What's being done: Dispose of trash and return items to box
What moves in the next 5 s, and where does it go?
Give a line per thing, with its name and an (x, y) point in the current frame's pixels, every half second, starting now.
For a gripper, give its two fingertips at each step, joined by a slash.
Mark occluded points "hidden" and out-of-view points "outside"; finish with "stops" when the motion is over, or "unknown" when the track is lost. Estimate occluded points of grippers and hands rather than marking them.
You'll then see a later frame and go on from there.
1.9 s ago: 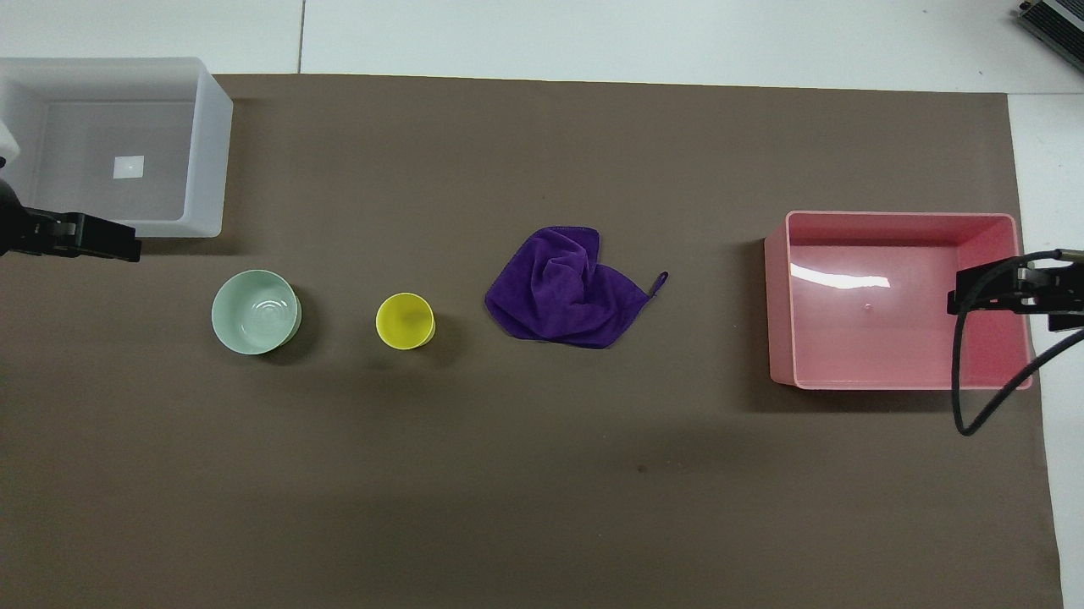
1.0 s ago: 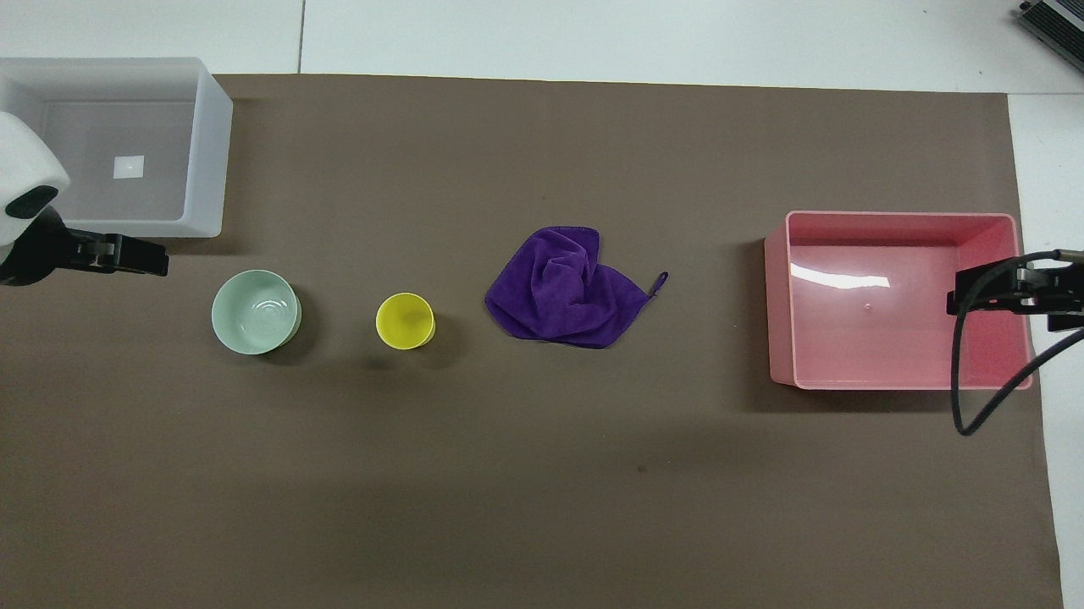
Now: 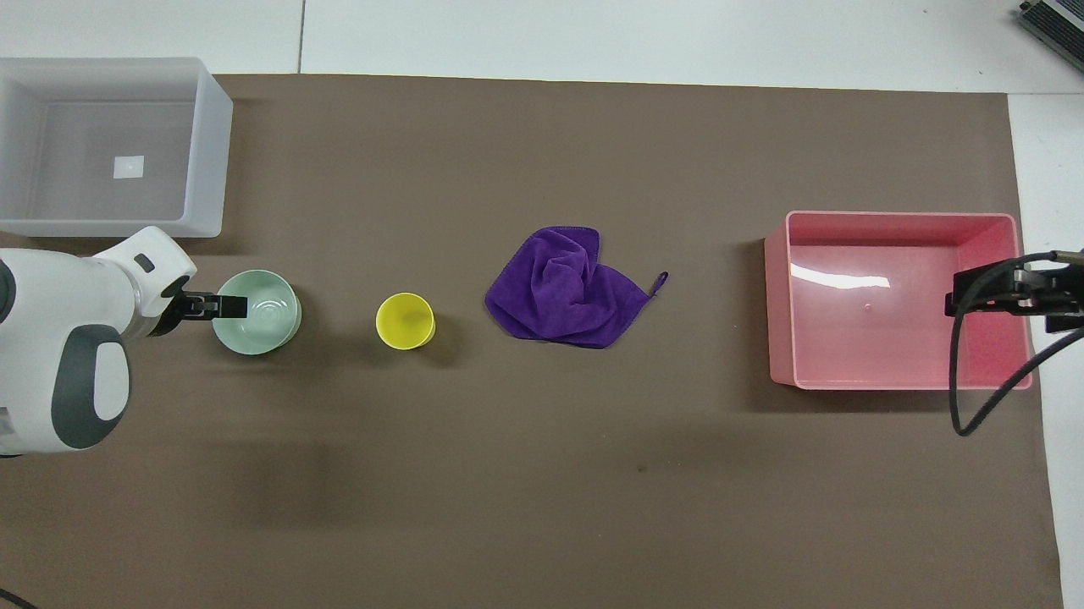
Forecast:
pale green bowl: (256, 311) (256, 311) (243, 299) (195, 253) (130, 178) (121, 141) (129, 146) (132, 152) (128, 152) (127, 152) hidden
purple cloth: (566, 291) (566, 291) (566, 291) (566, 291) (566, 291) (566, 291) (566, 291) (566, 291) (566, 291) (571, 289) (612, 284)
robot's left gripper: (239, 305)/(176, 303) (258, 307)/(202, 309) (239, 303)/(227, 304) (158, 262)/(156, 262) (94, 185)/(92, 185) (84, 145)/(82, 146) (97, 156)/(95, 156) (103, 165)/(101, 165) (91, 135)/(62, 140) (119, 130)/(54, 137) (265, 201)/(199, 199)
robot's right gripper: (1047, 321)/(953, 305) (1046, 322)/(952, 306) (1044, 323)/(950, 308) (1034, 309)/(941, 295) (956, 273)/(867, 266) (791, 238)/(716, 230) (691, 242)/(624, 233) (629, 257)/(567, 250) (598, 287)/(541, 283) (579, 290)/(565, 288) (620, 269)/(616, 268)

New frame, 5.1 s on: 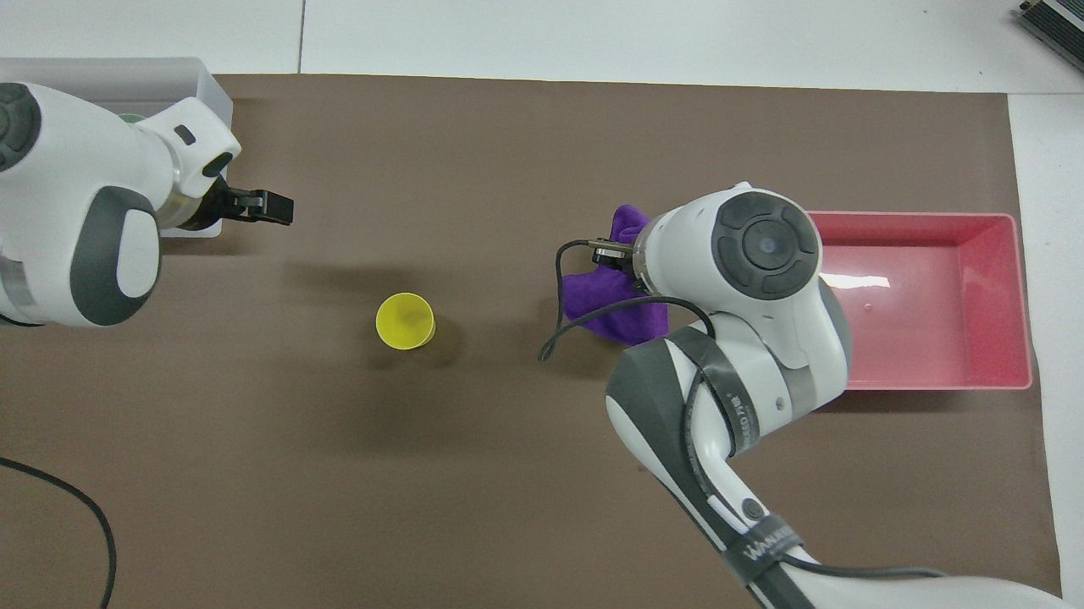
yellow cup: (405, 320) (405, 320) (405, 320) (403, 320) (355, 275) (196, 187) (95, 143) (95, 142) (115, 156) stops
purple cloth: (623, 283) (716, 284) (849, 267) (909, 296) (866, 314) (854, 318) stops
robot's left gripper: (291, 219)/(226, 216) (376, 264)/(315, 255) (406, 318)/(347, 305) (391, 318)/(375, 316) (340, 276)/(338, 276) (175, 191)/(173, 191) (66, 142)/(63, 143) (76, 150)/(74, 150) (96, 163)/(90, 164) (106, 145)/(49, 157) (151, 151)/(79, 155)
robot's right gripper: (639, 265)/(635, 264) (735, 261)/(731, 259) (879, 246)/(874, 245) (934, 280)/(930, 280) (894, 301)/(887, 300) (920, 302)/(863, 295) (951, 287)/(877, 276) (946, 280)/(863, 266) (1032, 289)/(935, 273) (1058, 296)/(958, 286) (1068, 309)/(966, 301)

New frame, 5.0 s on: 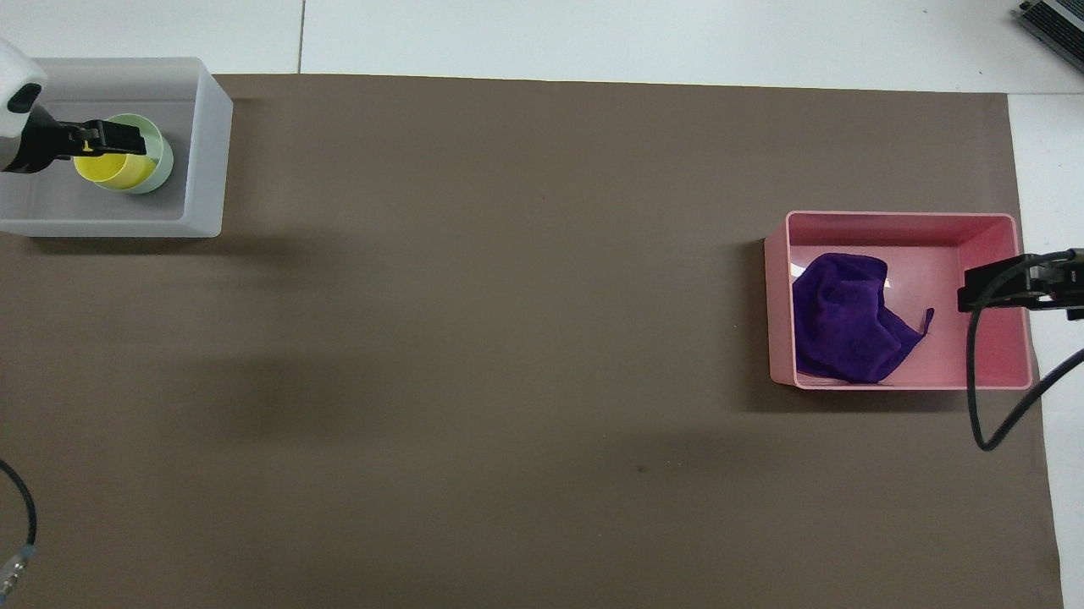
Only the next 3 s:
robot's left gripper: (141, 145)/(69, 150) (196, 200)/(121, 197) (154, 238)/(70, 235) (125, 235)/(36, 231) (114, 240)/(20, 233) (118, 253)/(23, 245) (118, 255)/(24, 247)

